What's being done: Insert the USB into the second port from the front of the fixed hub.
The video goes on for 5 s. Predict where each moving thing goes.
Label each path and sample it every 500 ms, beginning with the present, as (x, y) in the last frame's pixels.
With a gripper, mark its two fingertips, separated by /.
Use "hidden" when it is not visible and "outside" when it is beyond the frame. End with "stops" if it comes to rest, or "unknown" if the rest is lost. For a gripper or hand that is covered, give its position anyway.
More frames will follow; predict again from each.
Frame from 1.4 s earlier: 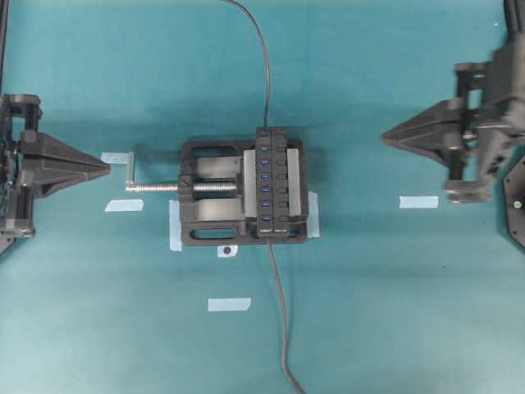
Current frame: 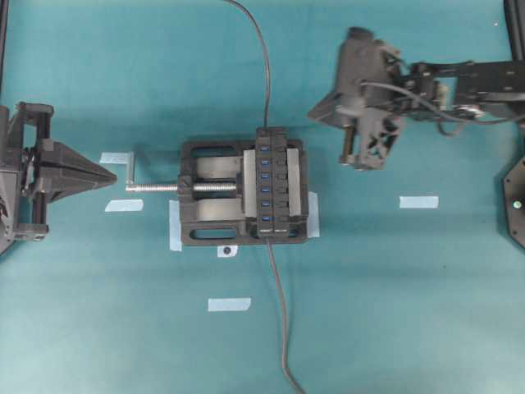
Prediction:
robot's right gripper: (316, 109)/(316, 109) (290, 114)/(290, 114) (281, 119)/(281, 119) (281, 120)/(281, 119) (279, 133)/(282, 108) (271, 139)/(275, 95) (259, 139)/(264, 96) (262, 140)/(267, 100) (265, 127)/(266, 118) (264, 128)/(265, 122) (263, 127)/(263, 121)

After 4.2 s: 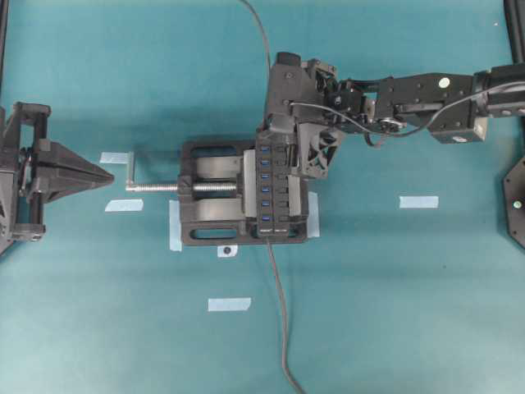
black USB plug with cable: (264, 132) (264, 132) (264, 132) (263, 132) (262, 136) (262, 153) (262, 170) hidden hidden hidden hidden
robot's right gripper: (264, 127)/(265, 121) (264, 128)/(265, 122) (261, 124)/(261, 118) (264, 127)/(264, 121) (262, 128)/(262, 122) (264, 147)/(264, 140) (263, 163)/(263, 157) (261, 180)/(262, 174) (262, 186)/(262, 180) (262, 191)/(262, 185) (263, 196)/(263, 190)

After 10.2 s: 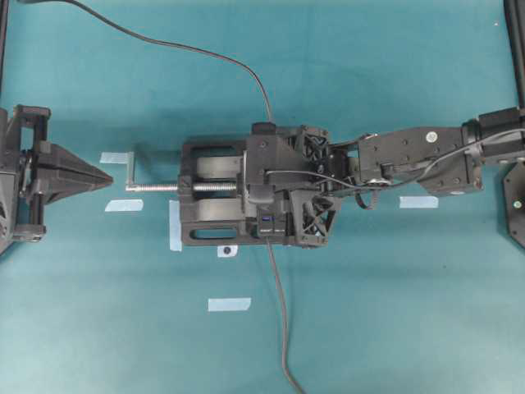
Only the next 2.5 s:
robot's right gripper: (272, 198)/(272, 192) (266, 204)/(266, 184) (269, 215)/(270, 171) (269, 214)/(270, 171) (271, 212)/(272, 168) (275, 208)/(276, 162)

